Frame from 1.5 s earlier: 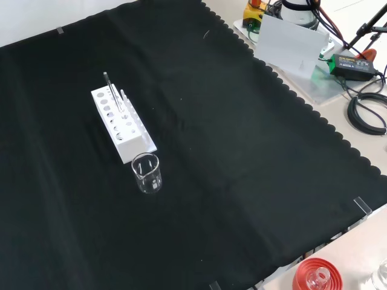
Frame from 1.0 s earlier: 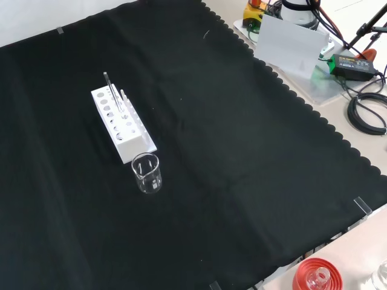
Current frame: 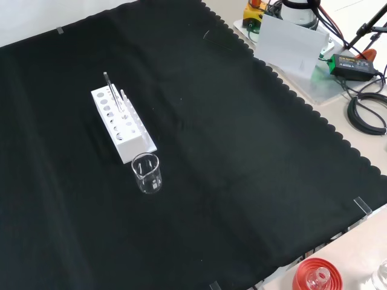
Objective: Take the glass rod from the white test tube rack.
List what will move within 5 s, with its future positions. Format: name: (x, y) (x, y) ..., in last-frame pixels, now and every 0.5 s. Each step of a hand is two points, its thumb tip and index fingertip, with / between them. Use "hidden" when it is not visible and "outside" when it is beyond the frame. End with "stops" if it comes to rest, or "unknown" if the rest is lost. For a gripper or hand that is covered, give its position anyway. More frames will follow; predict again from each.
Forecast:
white robot hand: outside outside outside outside outside outside outside (98, 17)/(50, 19) (94, 22)/(48, 23) (92, 37)/(49, 42) (96, 43)/(55, 50)

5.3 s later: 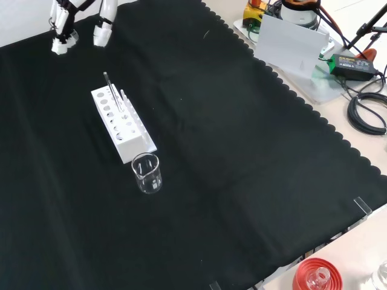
glass rod: (117, 102) (117, 102) (117, 102) (117, 102) (117, 102) (117, 102) (117, 102) (117, 102) (116, 102) (115, 100) (114, 93)
white robot hand: (100, 45)/(59, 52) (113, 51)/(75, 59) (117, 51)/(80, 60) (118, 58)/(82, 67) (119, 66)/(84, 74) (119, 72)/(86, 80) (120, 78)/(91, 87) (120, 85)/(97, 94) (116, 88)/(101, 94) (113, 84)/(104, 88) (112, 75)/(102, 79)

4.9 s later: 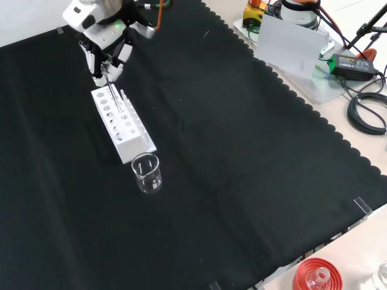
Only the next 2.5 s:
glass rod: (114, 97) (113, 78) (112, 60) (120, 46) (133, 37) (140, 34)
white robot hand: (111, 79)/(102, 84) (115, 57)/(104, 61) (118, 35)/(106, 38) (129, 17)/(116, 20) (143, 5)/(130, 7) (149, 2)/(137, 4)

